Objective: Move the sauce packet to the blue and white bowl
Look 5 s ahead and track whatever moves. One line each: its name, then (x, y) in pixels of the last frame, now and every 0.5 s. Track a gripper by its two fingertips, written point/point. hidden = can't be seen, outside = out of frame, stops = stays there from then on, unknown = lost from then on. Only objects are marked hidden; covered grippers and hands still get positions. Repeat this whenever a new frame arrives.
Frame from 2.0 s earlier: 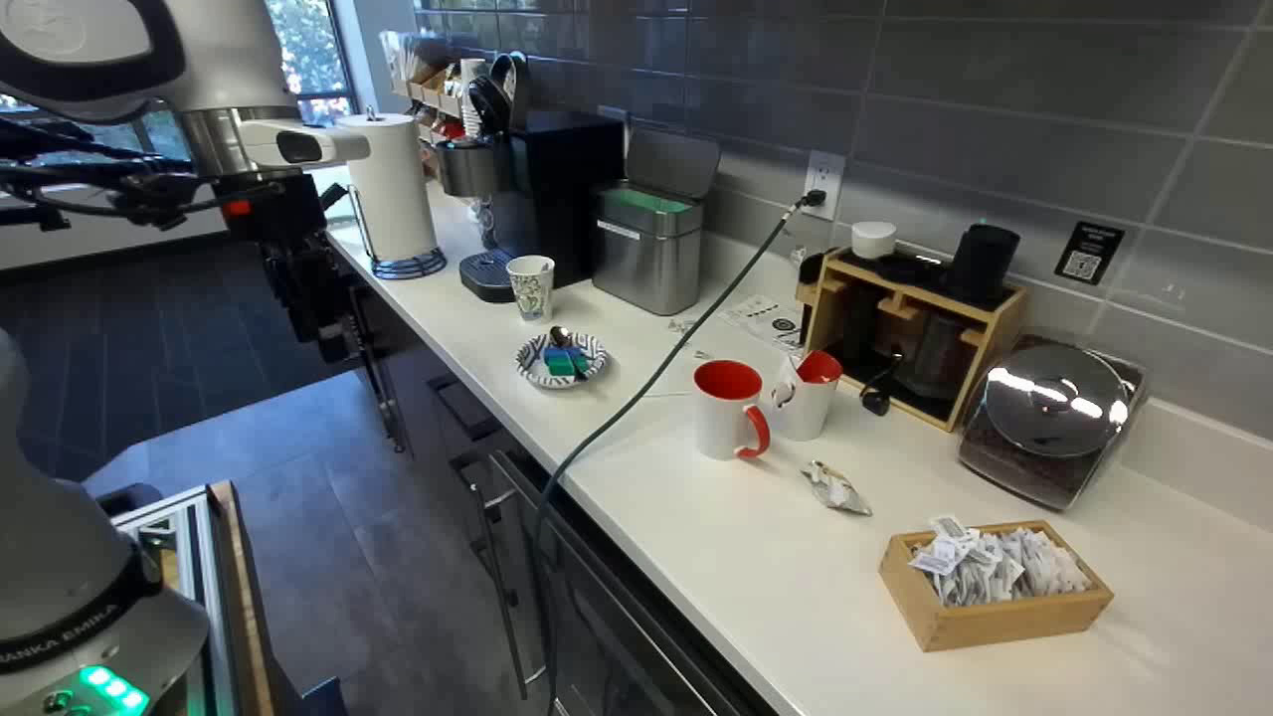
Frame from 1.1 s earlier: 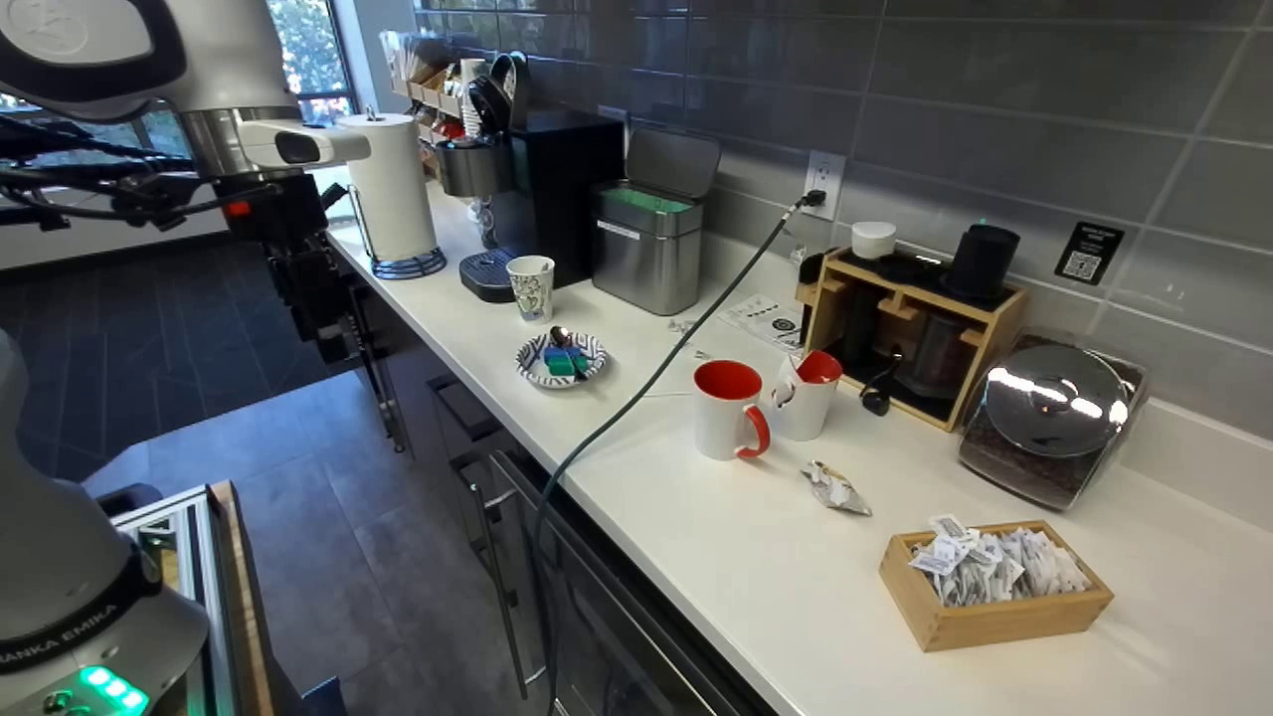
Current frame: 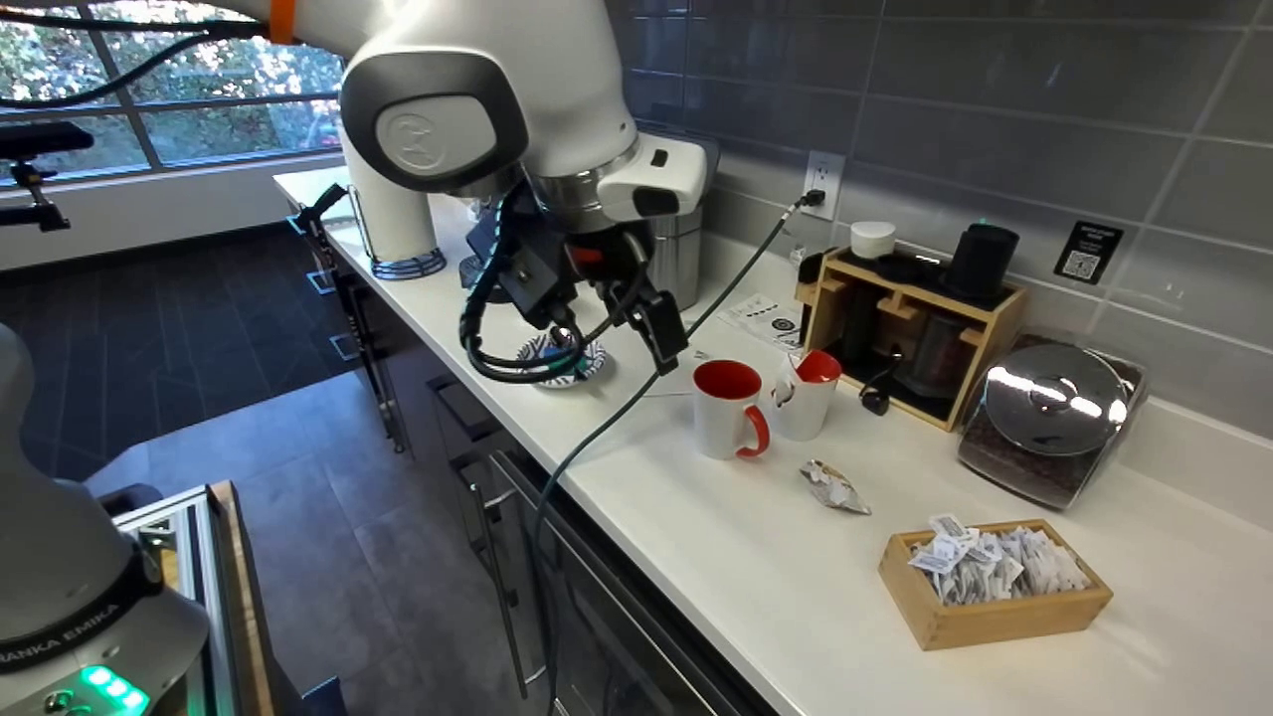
small silver sauce packet: (835, 487) (835, 487) (835, 487) (835, 487) (835, 487) (835, 487) (835, 487) (837, 486) (864, 462) (916, 380) (865, 287)
gripper: (666, 368)/(622, 325) (678, 366)/(633, 324) (740, 364)/(690, 330) (843, 450)/(784, 408) (859, 465)/(803, 417) (866, 503)/(818, 453) (843, 502)/(817, 472) (831, 487)/(830, 485) (847, 479)/(847, 478) (923, 375)/(921, 374) (820, 257)/(818, 256)

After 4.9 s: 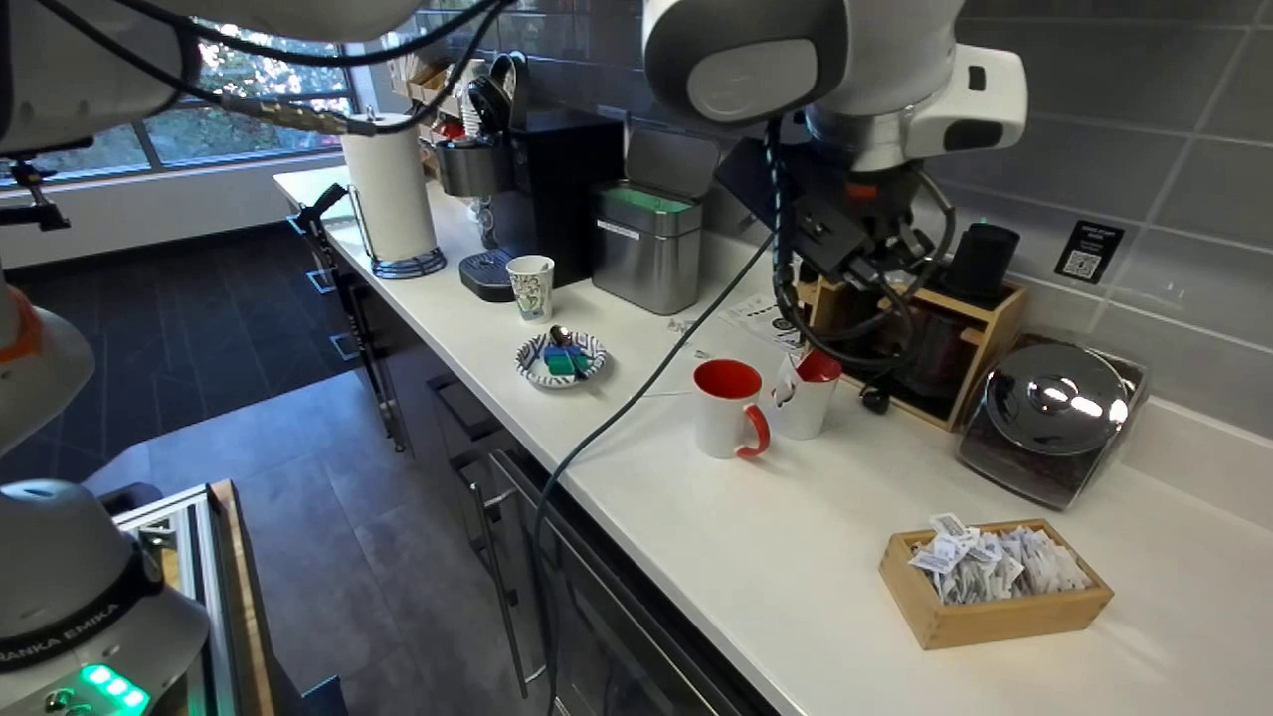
small silver sauce packet: (891, 294) (791, 268) (691, 242) (608, 227) (561, 242) (525, 276) (495, 310) (508, 327) (523, 334) (540, 341) (549, 350)
gripper: (862, 277)/(860, 276) (722, 229)/(721, 228) (694, 218)/(692, 217) (585, 224)/(584, 223) (569, 234)/(568, 233) (527, 271)/(526, 271) (496, 311)/(495, 310) (507, 330)/(506, 330) (517, 332)/(516, 332) (532, 342)/(531, 341) (540, 346)/(539, 345)

